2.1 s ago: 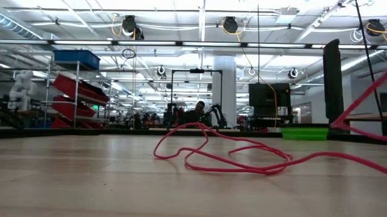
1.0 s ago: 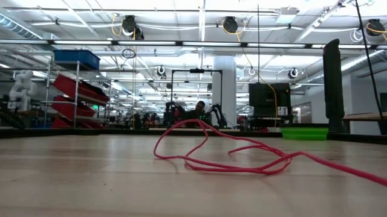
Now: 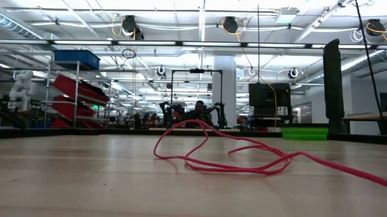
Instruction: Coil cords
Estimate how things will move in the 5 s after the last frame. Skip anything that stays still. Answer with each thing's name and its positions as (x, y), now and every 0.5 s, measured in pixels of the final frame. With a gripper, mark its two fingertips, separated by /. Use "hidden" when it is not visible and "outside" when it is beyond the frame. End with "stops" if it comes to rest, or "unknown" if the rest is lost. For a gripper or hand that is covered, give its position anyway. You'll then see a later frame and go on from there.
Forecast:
red cord: (245, 156) (245, 156) (245, 156) (245, 156) (245, 156) (245, 156) (251, 139) (249, 134) (234, 141) (225, 143) (226, 142)
black spool: hidden hidden hidden hidden hidden hidden hidden hidden hidden (195, 1) (188, 16)
robot's left gripper: outside outside outside outside outside outside outside outside outside outside (182, 7)/(181, 7)
robot's right gripper: outside outside outside outside outside outside outside outside outside (213, 31)/(213, 31) (217, 47)/(217, 47)

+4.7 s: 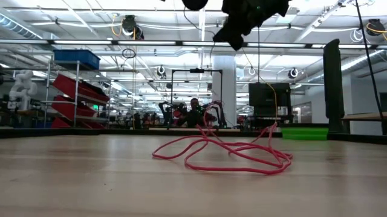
black spool: (195, 1) (184, 26) (189, 40) (199, 47) (206, 51) (212, 42) (217, 30) (222, 20) (224, 17) (226, 14) (228, 10)
robot's left gripper: outside (178, 23)/(178, 23) (184, 40)/(184, 40) (194, 46)/(193, 46) (202, 57)/(202, 57) (206, 45)/(206, 46) (213, 32)/(213, 32) (216, 24)/(216, 25) (220, 13)/(220, 13) (220, 13)/(220, 13) outside
robot's right gripper: (213, 42)/(213, 42) (217, 46)/(217, 46) (216, 39)/(216, 39) (210, 30)/(210, 30) (212, 19)/(212, 19) (221, 0)/(217, 7) outside (233, 3)/(231, 2) (233, 3)/(231, 2) (231, 5)/(231, 5) (233, 8)/(233, 8)

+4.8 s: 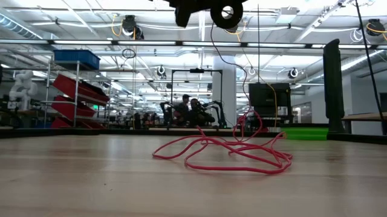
black spool: (227, 13) (230, 7) (234, 2) stops
robot's left gripper: (221, 1)/(222, 5) outside/(203, 3) (210, 30)/(218, 27) (247, 51)/(255, 48) (240, 68)/(253, 66) (240, 72)/(252, 68) (243, 74)/(254, 69) (248, 68)/(255, 65) (252, 68)/(260, 65) (253, 68)/(257, 66) (256, 65)/(257, 65)
robot's right gripper: (232, 7)/(232, 7) (233, 1)/(233, 1) outside outside stops

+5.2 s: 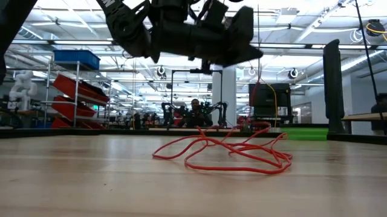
red cord: (236, 139) (243, 131) (245, 126) (245, 124) (234, 127) (223, 129) (216, 132) (216, 137) (219, 138) (224, 134) (228, 131)
black spool: (236, 0) hidden (226, 5) (227, 10) (229, 8) (232, 6) (237, 2) (236, 0) (236, 0) hidden (213, 1)
robot's left gripper: (262, 54)/(262, 54) (274, 18)/(274, 18) outside outside outside outside (198, 9)/(198, 9) (199, 23)/(199, 23) (226, 34)/(226, 34) (231, 7)/(231, 7) outside
robot's right gripper: outside outside (231, 2)/(231, 2) (235, 8)/(235, 8) (237, 7)/(237, 7) (238, 4)/(238, 4) outside outside outside outside outside

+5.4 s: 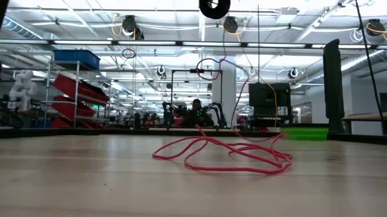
red cord: (227, 130) (224, 129) (222, 128) (219, 130) (215, 128) (221, 128) (226, 128) stops
black spool: (215, 4) (220, 8) (224, 13) (230, 8) (236, 0) hidden hidden hidden hidden hidden hidden
robot's left gripper: outside outside outside outside outside outside (214, 22)/(221, 23) (217, 23)/(227, 22) (218, 47)/(231, 45) (228, 46)/(241, 44) (228, 46)/(241, 44)
robot's right gripper: outside (227, 3)/(227, 3) (233, 11)/(233, 11) (237, 3)/(237, 3) outside outside outside stops

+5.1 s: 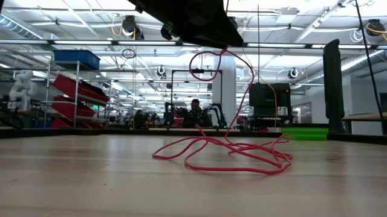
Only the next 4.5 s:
red cord: (227, 128) (228, 127) (229, 128) (230, 129) (232, 129) (233, 130) (234, 127) (237, 125) stops
robot's left gripper: (228, 45)/(241, 44) (232, 42)/(241, 40) (235, 42)/(236, 42) (231, 56)/(231, 56) (240, 49)/(240, 49) (237, 52)/(238, 52) (237, 45)/(238, 45) (248, 34)/(248, 34) (247, 22)/(247, 22) (249, 32)/(250, 32)

